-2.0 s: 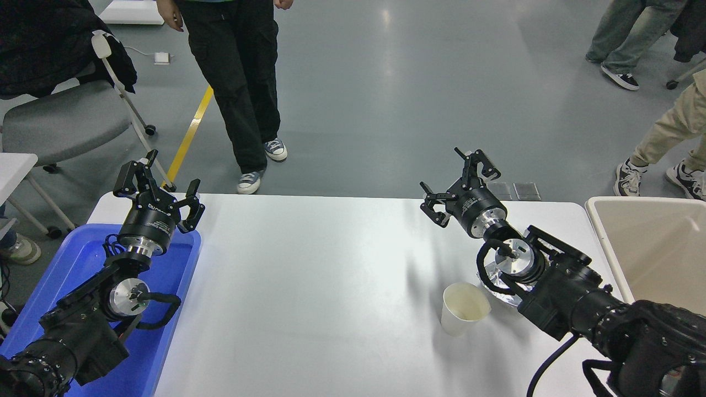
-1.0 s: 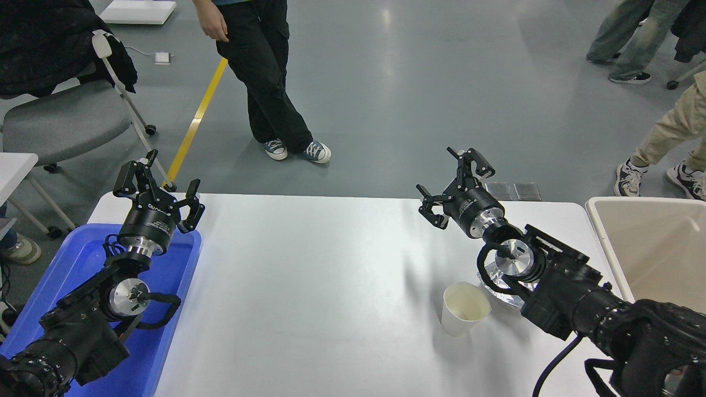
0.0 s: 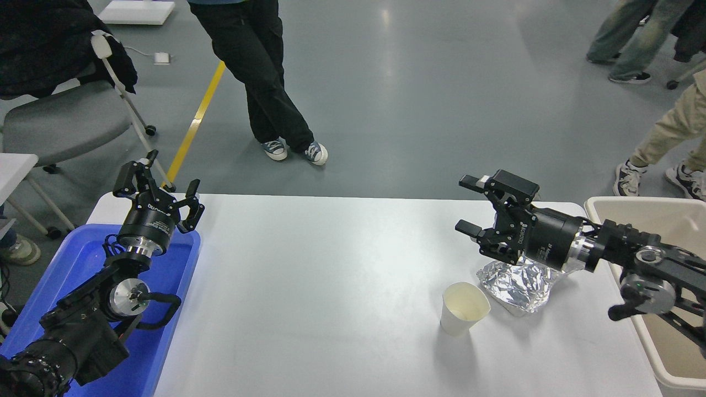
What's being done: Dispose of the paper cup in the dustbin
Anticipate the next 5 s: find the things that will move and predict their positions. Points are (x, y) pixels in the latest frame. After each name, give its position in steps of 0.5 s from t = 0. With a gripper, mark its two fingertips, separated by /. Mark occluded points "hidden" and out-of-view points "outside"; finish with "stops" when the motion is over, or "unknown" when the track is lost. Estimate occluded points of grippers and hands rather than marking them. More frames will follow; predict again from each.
white paper cup: (463, 308) (463, 308) (463, 308) (463, 308) (463, 308) (463, 308) (463, 308) (463, 308) (462, 308) (461, 306) (482, 287)
right gripper: (458, 226)/(462, 181) (444, 263)/(444, 257) (465, 301)/(448, 293) (467, 300)/(451, 290) (469, 297)/(453, 286) (471, 298)/(457, 287) (473, 307)/(460, 297) (473, 312)/(460, 301) (476, 311)/(464, 300) (486, 309)/(473, 298) (509, 289)/(495, 279)

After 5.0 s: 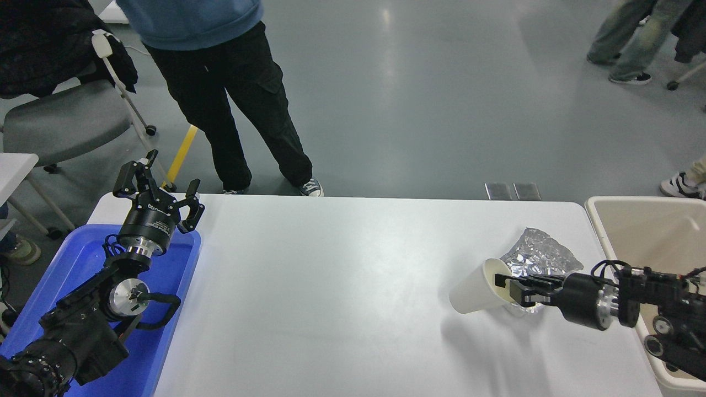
white paper cup: (482, 287) (532, 251) (576, 208) (662, 156) (705, 196) (693, 262) (688, 289) (686, 302) hidden hidden hidden
right gripper: (510, 289)/(495, 279) (566, 251)/(547, 242) (613, 214)/(595, 203) (705, 173)/(694, 163) outside outside (692, 338)/(699, 306) (686, 353)/(700, 317) (677, 336)/(699, 299) (633, 250)/(667, 208) (537, 192)/(567, 146)

